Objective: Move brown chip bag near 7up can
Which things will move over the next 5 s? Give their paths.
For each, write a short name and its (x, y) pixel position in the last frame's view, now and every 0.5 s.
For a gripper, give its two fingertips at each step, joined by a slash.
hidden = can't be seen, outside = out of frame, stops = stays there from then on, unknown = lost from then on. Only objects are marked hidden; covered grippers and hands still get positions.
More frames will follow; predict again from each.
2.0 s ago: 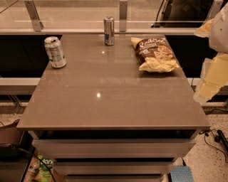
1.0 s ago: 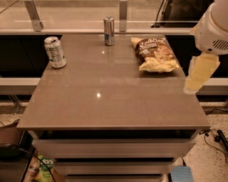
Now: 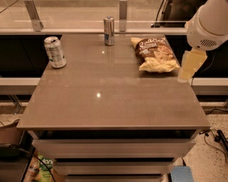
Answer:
brown chip bag: (155, 55) (155, 55) (155, 55) (155, 55) (155, 55) (155, 55) (155, 55) (155, 55) (155, 55) (156, 52) (156, 50)
robot gripper with yellow fingers: (181, 81)/(185, 26) (175, 76)/(179, 25) (168, 74)/(171, 26) (164, 76)/(167, 31) (161, 79)/(164, 34) (158, 80)/(161, 36) (155, 81)/(159, 38) (155, 78)/(158, 43) (155, 75)/(157, 48) (157, 66)/(156, 53) (157, 63)/(156, 55)

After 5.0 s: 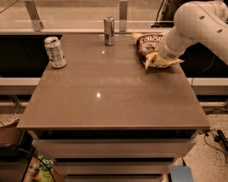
brown chip bag: (156, 50) (156, 50) (157, 51) (157, 51) (158, 52) (157, 49) (153, 44) (150, 42) (147, 40) (142, 42) (135, 50)
robot gripper with yellow fingers: (157, 63)/(156, 55) (158, 62)/(157, 54) (160, 58)/(158, 50) (162, 53)/(160, 46) (165, 48)/(162, 41) (164, 43)/(161, 36) (160, 37)/(157, 30) (156, 35)/(154, 27) (153, 32)/(150, 25) (148, 34)/(146, 26) (141, 42)/(138, 34)

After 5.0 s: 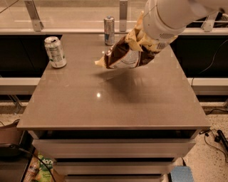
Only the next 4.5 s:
brown chip bag: (135, 50) (120, 54) (107, 57) (96, 63) (85, 72) (80, 74) (78, 73) (78, 74) (80, 76) (81, 78)
robot gripper with yellow fingers: (141, 42)/(138, 34) (129, 47)/(126, 38) (120, 49)/(116, 41) (111, 53)/(107, 45) (102, 61)/(98, 53) (99, 66)/(94, 58) (100, 69)/(94, 60) (100, 71)/(93, 57) (103, 79)/(89, 47) (105, 86)/(85, 38)

